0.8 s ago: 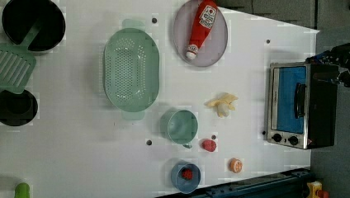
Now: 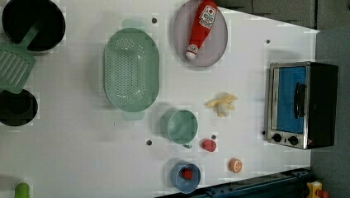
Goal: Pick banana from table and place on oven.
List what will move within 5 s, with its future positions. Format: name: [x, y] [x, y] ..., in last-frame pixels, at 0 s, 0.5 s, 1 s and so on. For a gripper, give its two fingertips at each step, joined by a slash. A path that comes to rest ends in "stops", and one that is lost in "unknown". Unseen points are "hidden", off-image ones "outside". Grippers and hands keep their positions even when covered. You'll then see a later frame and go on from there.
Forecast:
peeled toy banana: [223, 104] [223, 104] [223, 104] [223, 104] [227, 103] [234, 101] [268, 103] [323, 96] [343, 95] [341, 108] [333, 115]
black robot gripper: outside outside [236, 100]/[251, 116] [222, 100]/[235, 114] [220, 101]/[229, 111] [227, 101]/[236, 108] [261, 103]/[272, 110] outside outside [335, 107]/[347, 115] [340, 107]/[348, 123]

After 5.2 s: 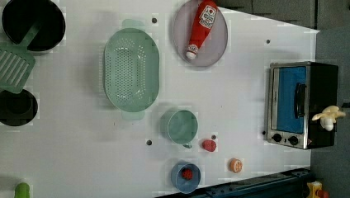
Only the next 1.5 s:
black robot gripper: [341, 106]/[348, 126] [341, 91]/[348, 110] outside [341, 104]/[348, 123]

